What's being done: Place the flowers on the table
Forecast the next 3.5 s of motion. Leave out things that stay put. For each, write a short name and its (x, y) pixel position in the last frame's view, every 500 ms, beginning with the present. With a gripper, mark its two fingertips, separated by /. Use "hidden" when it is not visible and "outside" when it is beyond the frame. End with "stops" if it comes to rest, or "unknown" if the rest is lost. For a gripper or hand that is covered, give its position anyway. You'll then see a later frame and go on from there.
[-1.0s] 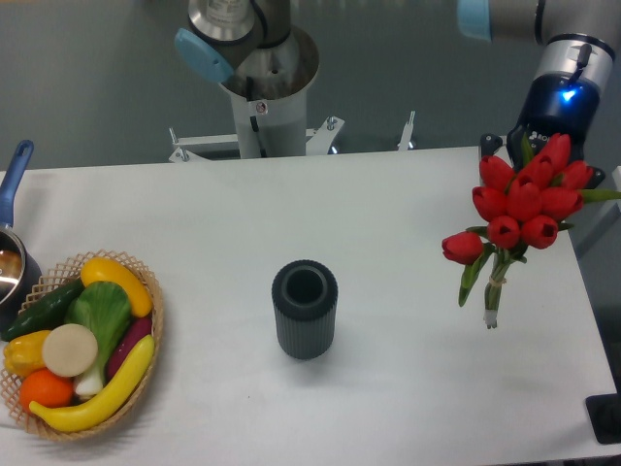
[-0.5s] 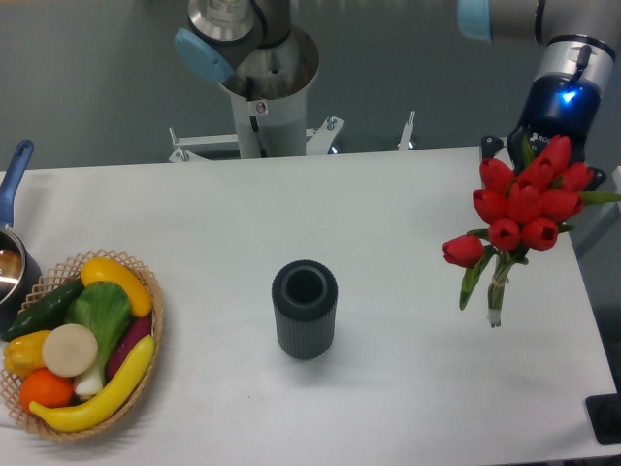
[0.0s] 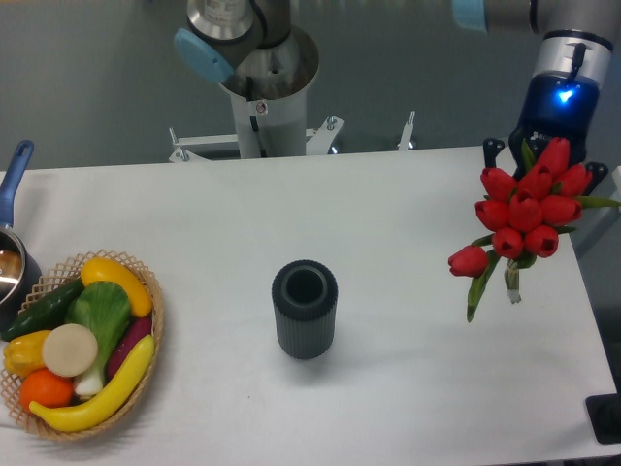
red tulip bouquet: (523, 220) (507, 247) (473, 303) (459, 335) (449, 350) (450, 361) (482, 390) (487, 398)
gripper: (533, 243)/(498, 233) (530, 246)/(496, 239) (496, 294)/(468, 284) (478, 329)/(453, 316) (467, 346)/(444, 333) (464, 353)/(441, 339) (483, 362)/(436, 334) (492, 356)/(441, 328)

